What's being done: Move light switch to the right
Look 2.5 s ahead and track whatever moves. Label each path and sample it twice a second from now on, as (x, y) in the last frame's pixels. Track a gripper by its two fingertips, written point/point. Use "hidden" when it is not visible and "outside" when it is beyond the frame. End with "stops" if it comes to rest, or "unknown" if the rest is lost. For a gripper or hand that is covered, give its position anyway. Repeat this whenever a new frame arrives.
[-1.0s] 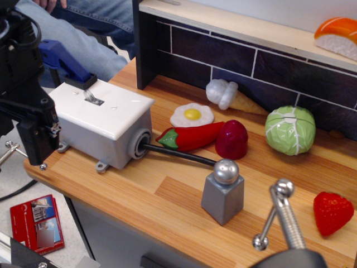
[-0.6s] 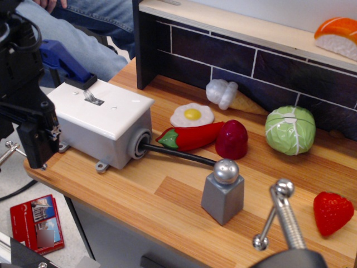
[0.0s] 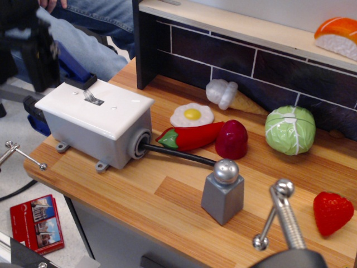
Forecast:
black robot gripper: (3, 83)/(42, 91) (41, 54)/(79, 61) (59, 72)/(96, 82) (68, 89)/(104, 99) (69, 92)/(107, 103) (81, 100)/(120, 111)

